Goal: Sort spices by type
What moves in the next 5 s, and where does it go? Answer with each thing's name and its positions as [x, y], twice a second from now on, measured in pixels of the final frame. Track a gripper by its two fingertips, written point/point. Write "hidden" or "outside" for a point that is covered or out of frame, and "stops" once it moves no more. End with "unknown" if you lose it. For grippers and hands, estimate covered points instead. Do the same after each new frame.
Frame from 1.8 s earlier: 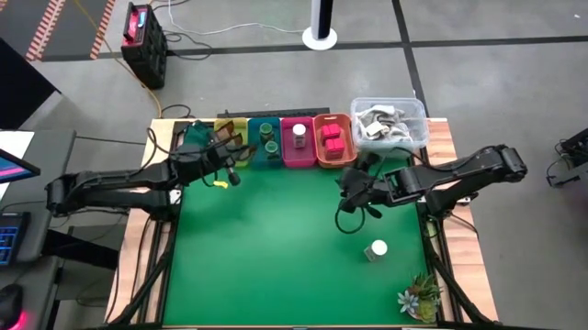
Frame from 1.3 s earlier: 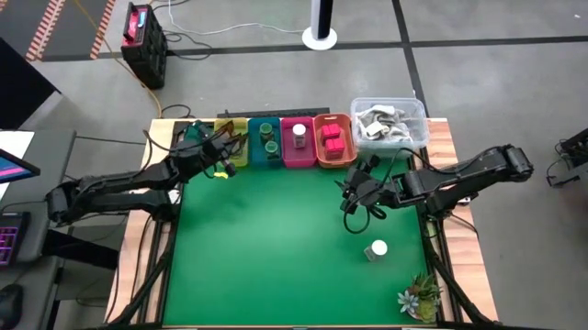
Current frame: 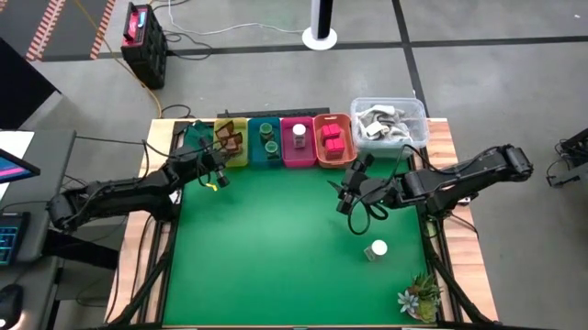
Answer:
robot's left gripper: [236, 152]/[236, 152] [232, 150]/[233, 150] [230, 146]/[234, 152] [228, 139]/[233, 146] [241, 161]/[244, 169] [248, 162]/[253, 174] [250, 158]/[256, 171] [250, 159]/[255, 172] [251, 161]/[255, 174] stops
robot's right gripper: [328, 179]/[335, 165] [328, 179]/[334, 164] [328, 179]/[334, 164] [327, 180]/[334, 165] [339, 224]/[341, 209] [361, 240]/[363, 225] [376, 251]/[379, 235] [383, 256]/[387, 241] [388, 260]/[394, 242] [373, 259]/[378, 235] [375, 255]/[375, 237]

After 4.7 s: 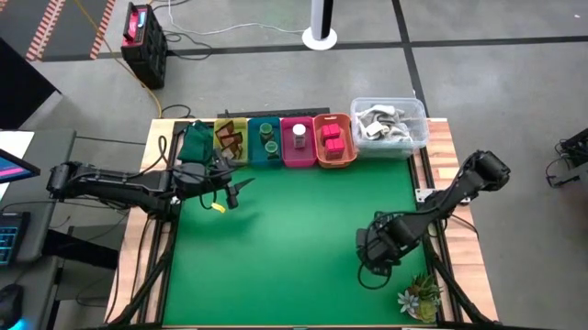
robot's left gripper: [251, 165]/[255, 178] [250, 166]/[254, 179] [250, 165]/[254, 179] [250, 166]/[254, 179] [250, 167]/[254, 180] [250, 167]/[253, 180] [250, 165]/[255, 178] [247, 146]/[254, 159] stops
robot's right gripper: [372, 258]/[374, 236] [375, 253]/[375, 239] [371, 247]/[371, 231] [370, 250]/[370, 226] [381, 252]/[379, 228] [381, 250]/[379, 228] [377, 245]/[374, 232] [328, 196]/[327, 183] [302, 165]/[302, 153] [298, 153]/[297, 141] [301, 151]/[300, 139]

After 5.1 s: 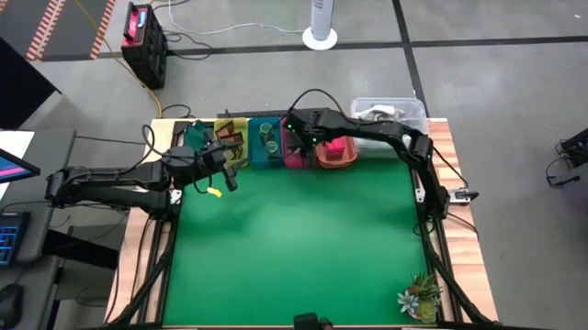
robot's left gripper: [245, 143]/[252, 156] [246, 143]/[252, 157] [246, 144]/[252, 157] [246, 144]/[252, 157] [244, 147]/[250, 160] [242, 163]/[245, 176] [232, 177]/[234, 189] [230, 187]/[231, 199] [232, 193]/[232, 207] stops
robot's right gripper: [301, 152]/[300, 140] [299, 157]/[298, 144] [298, 155]/[297, 142] [295, 151]/[294, 137] [296, 149]/[296, 134] [318, 163]/[321, 151] [349, 174]/[352, 163] [355, 185]/[357, 175] [355, 194]/[356, 184] [355, 195]/[356, 186] [355, 197]/[357, 189]

